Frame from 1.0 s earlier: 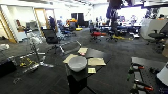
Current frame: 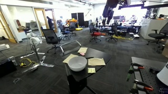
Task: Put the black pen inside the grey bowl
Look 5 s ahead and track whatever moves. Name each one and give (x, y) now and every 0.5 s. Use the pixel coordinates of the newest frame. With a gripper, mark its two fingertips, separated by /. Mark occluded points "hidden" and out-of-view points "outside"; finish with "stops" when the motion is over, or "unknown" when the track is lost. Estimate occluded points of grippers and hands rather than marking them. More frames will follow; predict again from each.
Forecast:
gripper: (107, 24)/(103, 24) (98, 27)/(97, 27) (95, 33)/(96, 36) (93, 38)/(94, 41) (93, 39)/(94, 42) (91, 40)/(92, 43) (89, 44)/(91, 47) (88, 48)/(90, 52) (87, 50)/(88, 54) (86, 53)/(87, 56) (85, 54)/(87, 58)

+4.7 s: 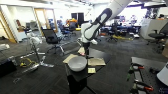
black pen: (89, 58) (89, 58) (89, 58) (88, 56) (86, 53) (84, 50) (81, 51) (78, 55) (76, 57) (77, 63) (77, 65)
gripper: (86, 53)/(87, 57) (85, 54)/(86, 59) (84, 56)/(86, 59) (84, 57)/(84, 58) (83, 56)/(83, 57) (79, 50)/(79, 51) (75, 51)/(75, 52) (74, 55)/(75, 56) (73, 58)/(74, 58) (71, 58)/(72, 60) (69, 55)/(73, 59)

